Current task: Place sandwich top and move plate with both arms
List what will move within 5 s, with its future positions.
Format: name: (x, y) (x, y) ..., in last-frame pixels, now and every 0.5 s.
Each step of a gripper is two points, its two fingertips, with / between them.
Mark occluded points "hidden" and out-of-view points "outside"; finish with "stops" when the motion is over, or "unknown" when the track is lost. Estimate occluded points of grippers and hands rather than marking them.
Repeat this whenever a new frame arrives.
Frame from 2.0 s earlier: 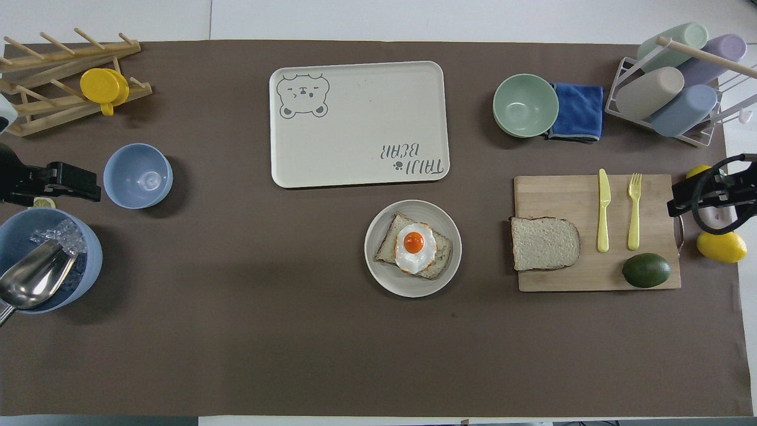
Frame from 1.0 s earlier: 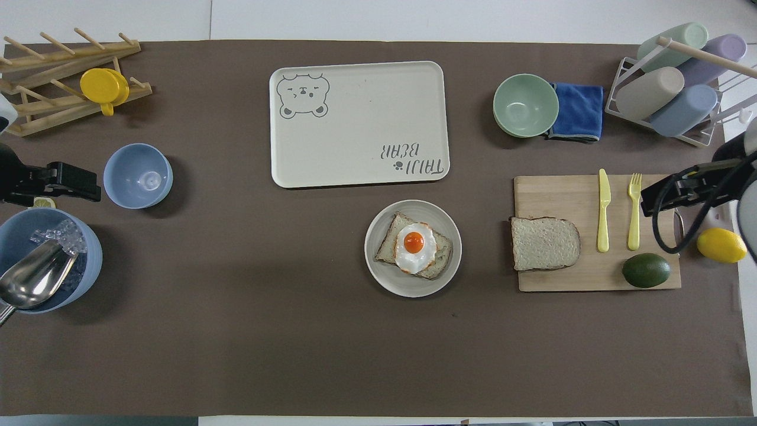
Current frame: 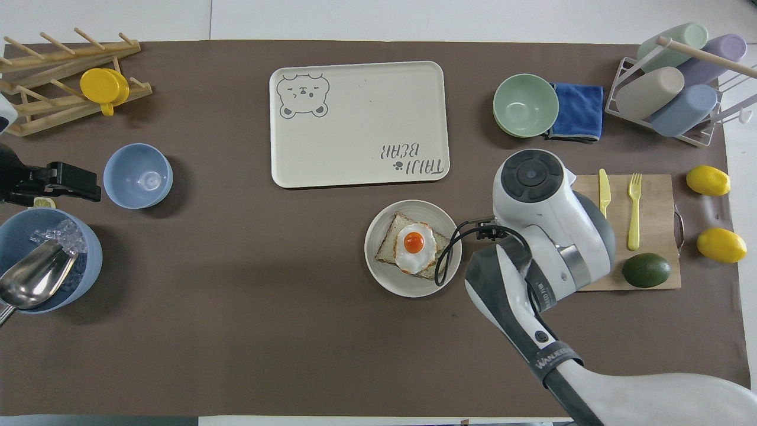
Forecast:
plain bread slice: hidden (545, 243) (545, 243) (545, 243) (530, 240) (472, 233) (430, 236) (416, 242) (418, 245) hidden (418, 245)
robot's left gripper: (93, 192)/(29, 197) (93, 192)/(29, 197) (93, 192)/(29, 197) (93, 192)/(29, 197) (93, 192)/(29, 197) (93, 192)/(29, 197) (92, 192)/(29, 197) (92, 193)/(28, 198) (91, 193)/(27, 198) (111, 204)/(51, 210) (197, 217)/(151, 223)
robot's right gripper: (539, 230)/(494, 235) (536, 237)/(493, 244) (538, 243)/(499, 250) (532, 247)/(512, 250) (526, 245)/(519, 246) (449, 236)/(444, 238) (426, 245)/(421, 246) (414, 248)/(409, 249) (405, 249)/(387, 252) (402, 239)/(362, 242) (522, 196)/(469, 188)

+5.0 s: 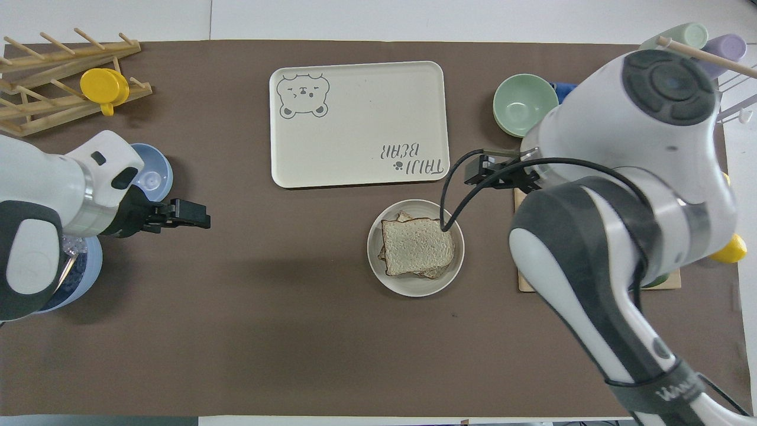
plain bread slice: (418, 245) (418, 245) (418, 245) (418, 245) (418, 245) (417, 245) (415, 245) (412, 241) (404, 230) (379, 161) (373, 126)
round white plate: (415, 247) (415, 247) (415, 247) (415, 247) (415, 247) (415, 247) (413, 247) (410, 243) (402, 234) (380, 167) (374, 133)
bread slice with fried egg: (416, 246) (416, 246) (416, 246) (416, 246) (416, 246) (416, 246) (414, 246) (411, 242) (402, 232) (380, 165) (374, 129)
robot's left gripper: (203, 218)/(156, 224) (306, 225)/(264, 233) (337, 233)/(296, 240) (358, 244)/(318, 249) (375, 247)/(340, 251) (376, 243)/(353, 246) (369, 245)/(363, 245) (368, 245)/(366, 245) (344, 219)/(342, 219) (320, 161)/(319, 162) (329, 140)/(328, 141)
robot's right gripper: (529, 195)/(475, 186) (638, 205)/(577, 203) (679, 214)/(617, 215) (720, 211)/(658, 212) (723, 212)/(660, 212) (729, 201)/(665, 201) (726, 205)/(662, 206) (723, 205)/(659, 205) (721, 206)/(657, 208) (716, 207)/(652, 209) (703, 208)/(639, 212)

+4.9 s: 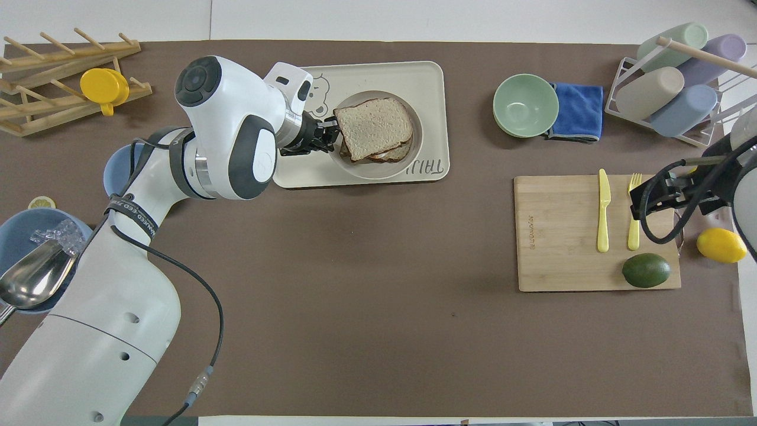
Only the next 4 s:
robot's left gripper: (329, 144)/(328, 144) (327, 135)/(326, 136) (322, 140)/(321, 141) (314, 133)/(294, 143) (238, 115)/(197, 136) (167, 141)/(113, 155) (74, 194)/(7, 202) (90, 214)/(24, 215) (78, 190)/(12, 194)

